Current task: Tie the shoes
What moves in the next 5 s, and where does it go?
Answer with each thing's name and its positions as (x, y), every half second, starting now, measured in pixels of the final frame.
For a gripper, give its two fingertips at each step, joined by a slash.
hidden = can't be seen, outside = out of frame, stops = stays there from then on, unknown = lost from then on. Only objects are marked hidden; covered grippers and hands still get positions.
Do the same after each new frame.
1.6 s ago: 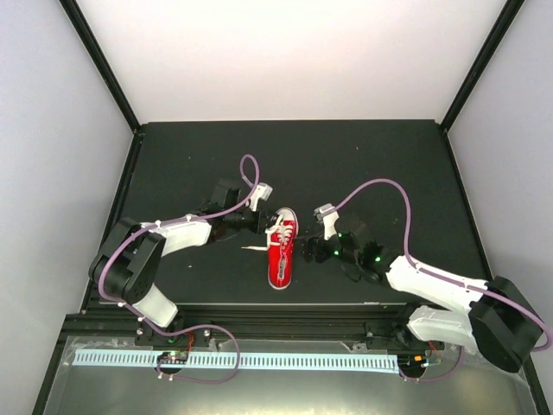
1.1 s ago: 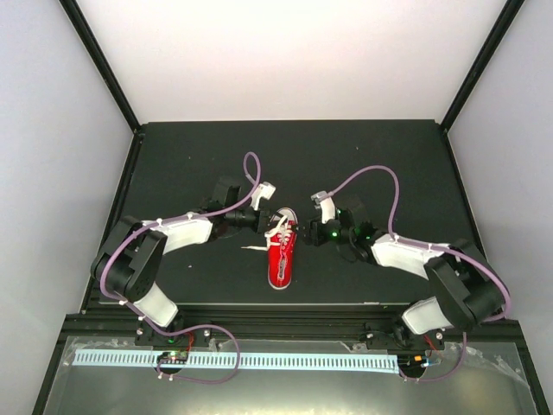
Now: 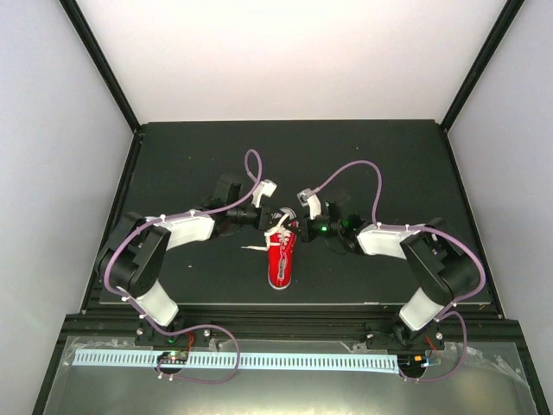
white shoelace: (275, 234) (277, 233) (280, 232) (281, 232) (282, 232) (286, 232) (302, 232) (305, 236) (296, 239) (296, 241) (302, 240)
left gripper: (286, 214)/(286, 217) (276, 227)/(277, 232) (267, 241)/(269, 247) (266, 247)/(267, 252) (269, 246)/(270, 249) (264, 243)/(265, 246) (253, 237)/(254, 240) (243, 237)/(243, 239) (230, 237)/(231, 239) (239, 242)/(240, 244) (264, 246)/(265, 249)
right gripper: (284, 221)/(284, 228) (294, 219)/(293, 225) (303, 217)/(302, 222) (307, 216)/(306, 220) (310, 216)/(309, 220) (328, 215)/(327, 220) (374, 218)/(372, 222) (390, 229)/(388, 233) (387, 240)/(386, 243) stops

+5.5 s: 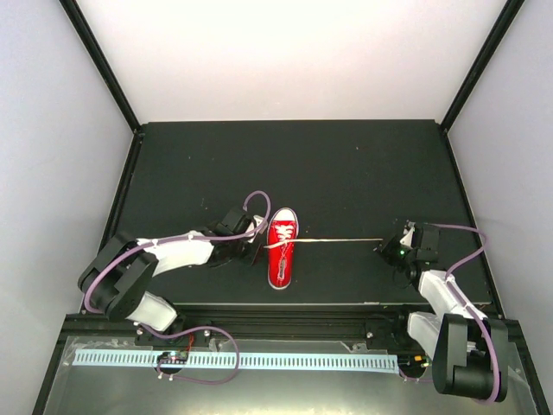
white shoelace: (302, 240) (302, 240) (302, 239) (300, 237) (292, 234) (280, 230) (277, 234) stops
left gripper: (264, 246)/(259, 260) (268, 246)/(257, 262) (269, 244)/(259, 261) (268, 236)/(264, 246) (270, 235)/(270, 238) (276, 241)/(276, 244) stops
right gripper: (383, 239)/(381, 242) (381, 239)/(379, 242) (381, 237)/(379, 240) (381, 230)/(379, 233) (349, 212)/(347, 216) (291, 189)/(290, 194) (292, 223)/(292, 229) (278, 232)/(280, 238) (273, 235)/(275, 240) (274, 237)/(276, 242) (277, 239)/(278, 242)

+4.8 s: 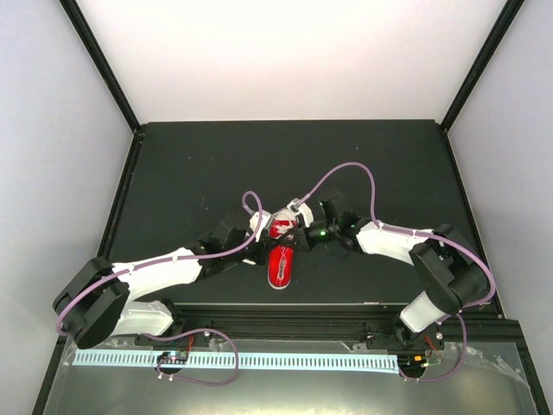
left gripper: (277, 239)/(277, 242) (275, 239)/(278, 246) (265, 226)/(264, 236) (275, 220)/(274, 227) (279, 219)/(279, 224) (280, 217)/(278, 223) (278, 215)/(273, 224) (269, 212)/(263, 225) (273, 212)/(264, 226) (272, 217)/(261, 229) (275, 220)/(263, 232)

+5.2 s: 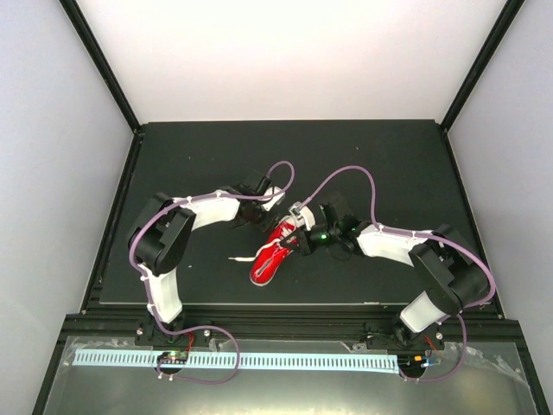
red sneaker: (276, 249) (278, 254) (283, 257) stops
white shoelace: (271, 237) (272, 241) (275, 245) (277, 246) (277, 243) (277, 243) (277, 243) (274, 244) (272, 248) (281, 255) (290, 260)
left gripper: (277, 221)/(265, 233) (272, 232)/(262, 246) (271, 246)/(261, 263) (272, 246)/(261, 262) (272, 231)/(261, 243) (273, 231)/(263, 240) (271, 230)/(263, 238) (265, 230)/(262, 236) (255, 242)/(254, 247) (282, 264)/(281, 268) (308, 272)/(306, 277)

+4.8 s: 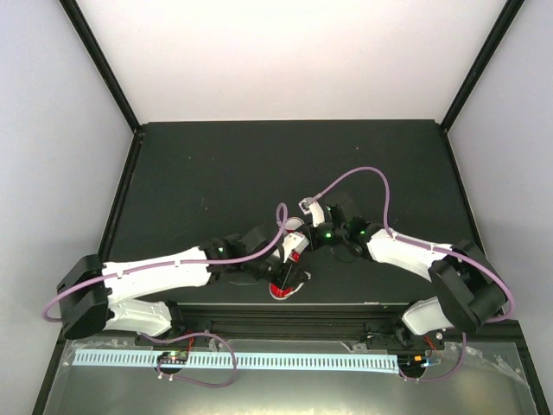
left gripper: (308, 274)/(307, 278) (308, 269)/(305, 277) (294, 250)/(293, 257) (298, 235)/(296, 249) (304, 229)/(300, 247) (300, 235)/(299, 251) (288, 245)/(287, 248) (288, 245)/(287, 248) (286, 247)/(286, 250) (283, 256)/(282, 259) (277, 259)/(276, 263)
right gripper: (287, 236)/(288, 239) (287, 236)/(288, 239) (288, 236)/(288, 239) (288, 236)/(289, 239) (289, 236)/(290, 241) (298, 244)/(300, 256) (307, 273)/(310, 284) (295, 272)/(299, 279) (298, 269)/(299, 273) (301, 253)/(301, 256) (302, 249)/(302, 253)

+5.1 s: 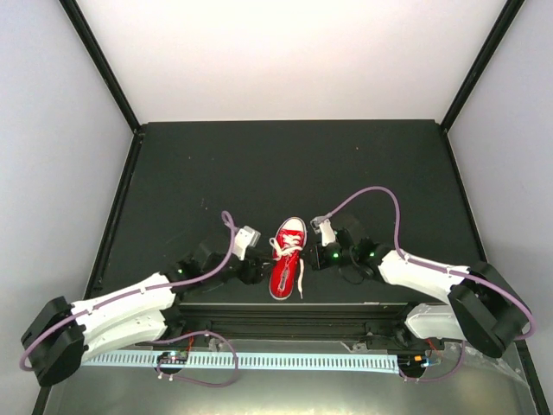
left gripper: (275, 259)/(274, 264) (281, 238)/(279, 243) (275, 245)/(273, 251) (272, 259)/(271, 265) (274, 271)/(273, 276) (279, 261)/(278, 265) (284, 252)/(282, 256) (283, 254)/(281, 257) (281, 255)/(280, 259) stops
right gripper: (302, 250)/(302, 253) (302, 251)/(302, 255) (302, 252)/(302, 255) (301, 252)/(301, 255) (300, 253)/(300, 257) (298, 257)/(298, 261) (297, 258)/(297, 262) (296, 256)/(296, 260) (293, 255)/(294, 259) (280, 262)/(281, 266) (279, 265)/(280, 268)

